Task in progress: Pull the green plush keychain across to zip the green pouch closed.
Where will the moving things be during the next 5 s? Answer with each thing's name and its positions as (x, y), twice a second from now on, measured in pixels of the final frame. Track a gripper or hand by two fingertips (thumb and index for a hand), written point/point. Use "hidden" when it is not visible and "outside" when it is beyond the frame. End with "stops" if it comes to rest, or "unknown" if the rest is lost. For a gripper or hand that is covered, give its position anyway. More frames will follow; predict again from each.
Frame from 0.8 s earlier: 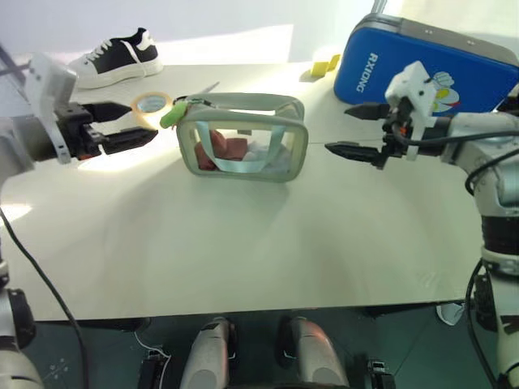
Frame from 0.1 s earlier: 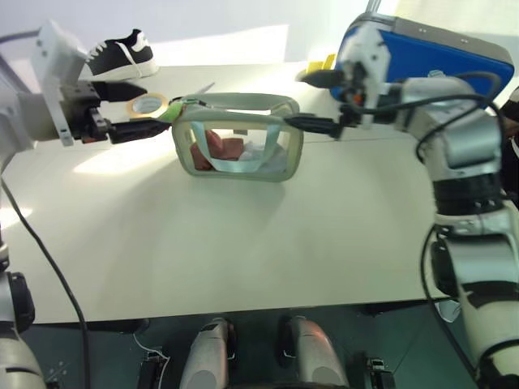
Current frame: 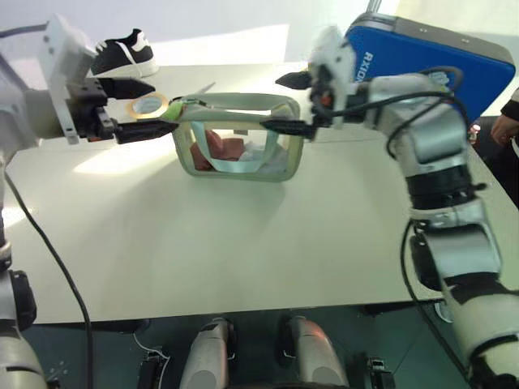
green pouch with clear window: (240, 137) (233, 147) (225, 156) stops
green plush keychain: (170, 114) (161, 130) (152, 146) (147, 153) (146, 147) (144, 143) (152, 107) (178, 107) (198, 129) (201, 128) (203, 127)
left gripper: (156, 88)/(179, 126) (145, 93)/(170, 128) (134, 98)/(162, 131) (128, 103)/(156, 135) (126, 119)/(152, 151) (129, 137)/(146, 155) (141, 108)/(148, 116) (160, 98)/(172, 119) (158, 122)/(176, 152) (160, 135)/(172, 154) (163, 149)/(169, 155)
right gripper: (275, 82)/(259, 123) (260, 108)/(248, 138) (244, 135)/(237, 152) (240, 147)/(235, 161) (269, 147)/(261, 163) (280, 148)/(270, 162) (280, 148)/(270, 159) (279, 147)/(269, 158) (276, 143)/(266, 156) (264, 123)/(256, 147) (251, 103)/(246, 137)

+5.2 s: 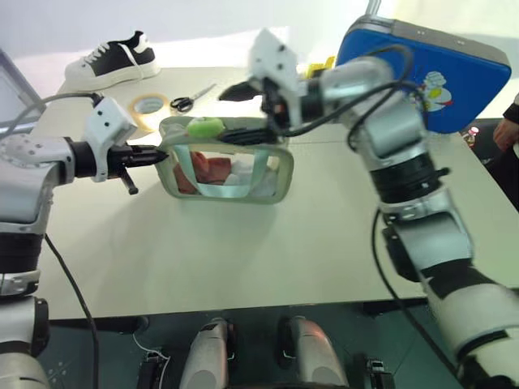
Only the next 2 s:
green plush keychain: (205, 127) (208, 124) (294, 90) hidden (304, 189)
right gripper: (217, 98)/(216, 138) (210, 118)/(206, 128) (289, 83)/(290, 92) (295, 186)/(292, 194) (327, 152)/(307, 172)
human hand: (493, 138)/(501, 149) (493, 138)/(501, 149) (503, 142)/(512, 154) (514, 148)/(517, 156) (500, 142)/(508, 153)

